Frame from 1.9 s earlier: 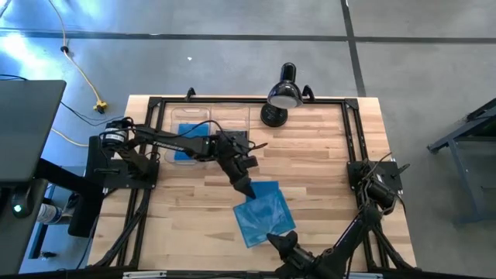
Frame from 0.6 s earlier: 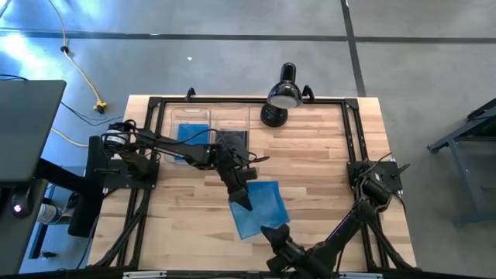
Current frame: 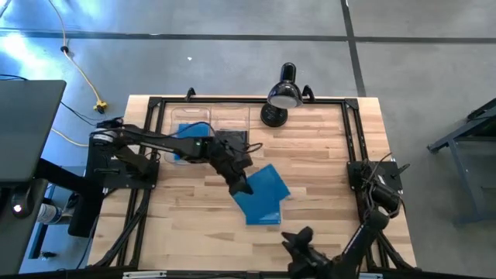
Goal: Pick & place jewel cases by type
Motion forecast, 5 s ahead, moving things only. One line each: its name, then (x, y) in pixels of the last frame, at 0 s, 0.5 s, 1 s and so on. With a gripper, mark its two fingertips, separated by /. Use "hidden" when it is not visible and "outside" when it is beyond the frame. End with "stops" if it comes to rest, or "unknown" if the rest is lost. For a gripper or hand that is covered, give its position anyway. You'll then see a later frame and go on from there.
blue jewel case: (261, 191) (224, 139) (200, 125) (193, 124) (195, 128) (194, 131) (193, 136) stops
robot's left gripper: (253, 195)/(253, 195) (218, 147)/(219, 147) (186, 126)/(187, 126) (190, 133)/(190, 132) (194, 137)/(194, 136) (189, 138)/(195, 137) (173, 132)/(182, 131) (202, 143)/(208, 148) (223, 186)/(227, 197) (236, 200)/(239, 211) (237, 204)/(242, 211)
robot's right gripper: (282, 241)/(282, 234) (287, 233)/(288, 226) (288, 230)/(289, 223) (288, 230)/(290, 223) (288, 230)/(290, 223) (289, 230)/(290, 223) (289, 228)/(290, 221) (295, 214)/(298, 207) (290, 211)/(291, 204) (282, 212)/(283, 207) (276, 214)/(276, 212)

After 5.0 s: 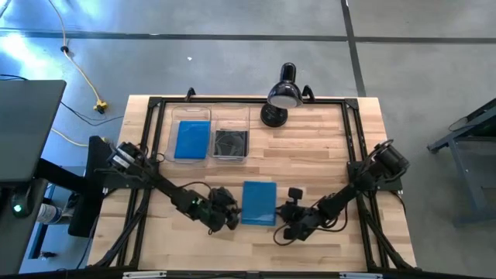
blue jewel case: (259, 203) (258, 204) (256, 215) (257, 217) (257, 219) (257, 219) (253, 221) (253, 220) (253, 224) (253, 230) (253, 231)
robot's left gripper: (237, 204)/(242, 211) (240, 210)/(245, 216) (242, 219)/(245, 226) (241, 216)/(245, 223) (244, 217)/(247, 225) (243, 219)/(246, 227) (240, 221)/(242, 231) stops
robot's right gripper: (276, 214)/(276, 212) (274, 216)/(274, 215) (274, 222)/(274, 219) (272, 231)/(272, 225) (271, 229)/(271, 223) (270, 225)/(270, 220) (267, 224)/(267, 219) (267, 224)/(268, 219) (266, 232)/(265, 227) (264, 234)/(264, 229) (263, 237)/(263, 233)

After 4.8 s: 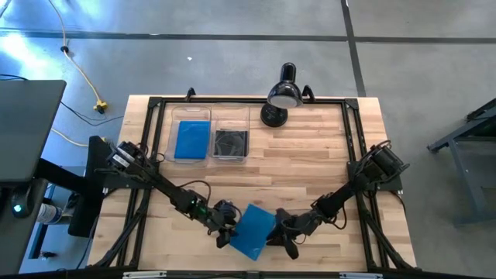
robot's left gripper: (241, 225)/(242, 234) (241, 224)/(243, 233) (238, 220)/(242, 228) (231, 224)/(236, 230) (230, 223)/(236, 229) (233, 216)/(238, 223) (234, 215)/(239, 221) (231, 220)/(234, 228) (219, 221)/(222, 230) (222, 232)/(222, 243) (228, 229)/(228, 240)
robot's right gripper: (263, 237)/(262, 232) (266, 235)/(267, 231) (266, 233)/(267, 230) (266, 234)/(267, 231) (266, 237)/(267, 233) (271, 245)/(272, 240) (284, 235)/(285, 229) (285, 220)/(285, 214) (280, 222)/(280, 213) (277, 221)/(277, 213) (274, 223)/(273, 216)

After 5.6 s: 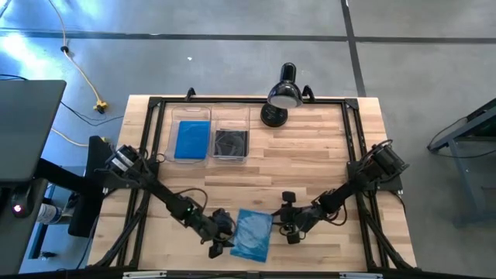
blue jewel case: (252, 236) (249, 239) (246, 240) (247, 239) (252, 241) (257, 245) (263, 249) stops
robot's left gripper: (237, 232)/(237, 242) (237, 226)/(237, 236) (239, 221)/(239, 232) (246, 216)/(247, 226) (245, 218)/(246, 228) (248, 215)/(250, 225) (250, 220)/(250, 229) (238, 230)/(237, 240) (237, 239)/(235, 246) (241, 238)/(244, 243) (237, 237)/(240, 241)
robot's right gripper: (271, 224)/(270, 217) (268, 226)/(267, 220) (265, 225)/(264, 218) (258, 220)/(258, 213) (257, 220)/(257, 214) (254, 226)/(255, 222) (265, 240)/(263, 234) (294, 245)/(294, 237) (295, 255)/(295, 248) (290, 260)/(290, 252) (287, 258)/(287, 251)

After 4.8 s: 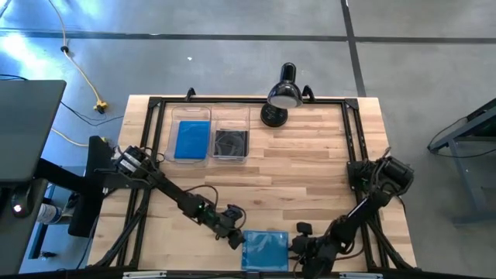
blue jewel case: (265, 251) (262, 250) (260, 248) (259, 239) (251, 213) (214, 153) (192, 137) (185, 131) (188, 137) (189, 142) (190, 146)
robot's left gripper: (241, 237)/(244, 242) (237, 239)/(240, 243) (249, 245)/(250, 250) (256, 237)/(257, 241) (250, 218)/(250, 220) (210, 154)/(210, 155) (188, 134)/(188, 135) (182, 122)/(183, 123) (183, 130)/(184, 131) (186, 135)/(186, 136) (183, 134)/(183, 139)
robot's right gripper: (288, 258)/(288, 251) (285, 256)/(284, 249) (281, 252)/(281, 245) (279, 248)/(279, 241) (287, 248)/(287, 241) (285, 244)/(286, 237) (282, 241)/(283, 234) stops

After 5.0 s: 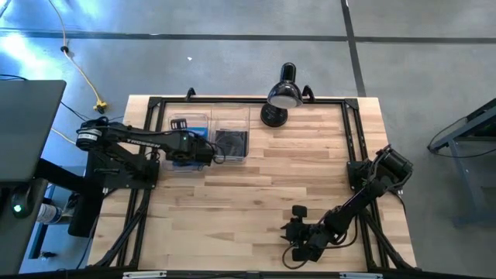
robot's left gripper: (182, 134)/(183, 139) (187, 141)/(187, 146) (184, 147)/(184, 156) (186, 157)/(189, 167) (226, 160)/(228, 172) (237, 153)/(237, 161) (191, 134)/(191, 136) (165, 149)/(164, 150) (158, 153)/(157, 154) (172, 164)/(171, 165) (187, 174)/(187, 175)
robot's right gripper: (281, 238)/(281, 231) (281, 238)/(281, 231) (281, 238)/(281, 231) (281, 238)/(281, 231) (276, 235)/(276, 229) (260, 194)/(260, 194) (314, 152)/(314, 152) (339, 158)/(339, 158) (352, 154)/(352, 154) (339, 163)/(339, 163) (329, 164)/(329, 164)

